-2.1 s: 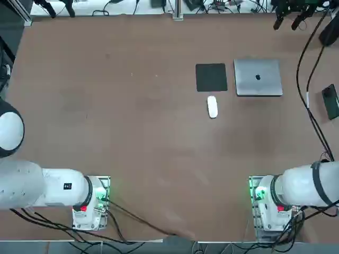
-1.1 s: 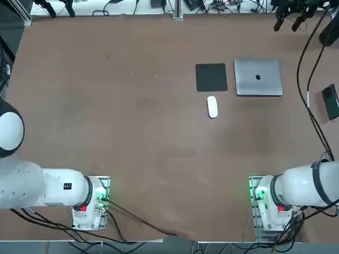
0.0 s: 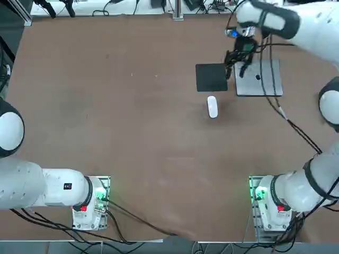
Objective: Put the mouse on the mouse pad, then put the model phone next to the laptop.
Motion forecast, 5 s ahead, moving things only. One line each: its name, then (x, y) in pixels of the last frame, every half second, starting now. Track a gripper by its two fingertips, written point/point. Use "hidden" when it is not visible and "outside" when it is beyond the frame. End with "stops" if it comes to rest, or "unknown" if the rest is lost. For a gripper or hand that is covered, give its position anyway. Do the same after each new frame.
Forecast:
white computer mouse: (212, 107) (212, 107) (212, 107) (212, 107) (212, 107) (212, 107) (212, 107) (213, 106) (213, 102) (214, 87) (217, 68)
right gripper: (227, 78)/(242, 77) (217, 84)/(231, 86) (211, 95)/(224, 96) (208, 101)/(221, 101) (207, 104)/(219, 104) (207, 105)/(219, 105) (207, 106)/(219, 106) (207, 106)/(218, 106) (207, 101)/(218, 101) (208, 86)/(220, 86) (211, 65)/(222, 65)

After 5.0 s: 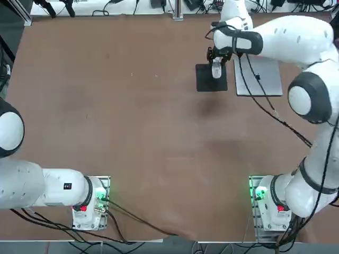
right gripper: (211, 65)/(222, 65) (210, 66)/(221, 66) (208, 68)/(220, 68) (206, 70)/(218, 69) (206, 65)/(219, 65) (240, 40)/(255, 43) (273, 44)/(288, 47) (302, 56)/(317, 58) (325, 71)/(335, 73) (335, 90)/(338, 93) (330, 99)/(338, 102)

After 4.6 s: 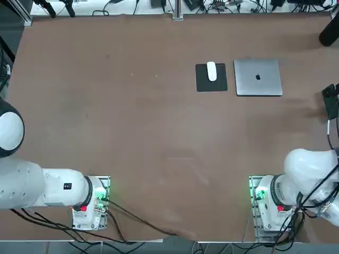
dark green model phone: (331, 102) (331, 102) (332, 101) (322, 83) (299, 66) (295, 69) (293, 72) (293, 74) (293, 76) stops
right gripper: (334, 95)/(338, 97) (328, 101)/(338, 104) (326, 99)/(336, 101) (316, 82)/(325, 83) (292, 66)/(301, 67) (289, 69)/(297, 70) (291, 72)/(300, 72) (298, 74)/(308, 73) (306, 76)/(316, 74) (304, 70)/(316, 68) (294, 55)/(308, 54)

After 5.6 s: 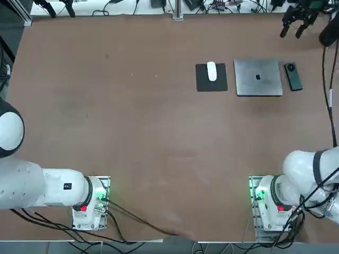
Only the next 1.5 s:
right gripper: (282, 36)/(298, 38) (282, 26)/(299, 27) (280, 21)/(298, 21) (278, 21)/(297, 21)

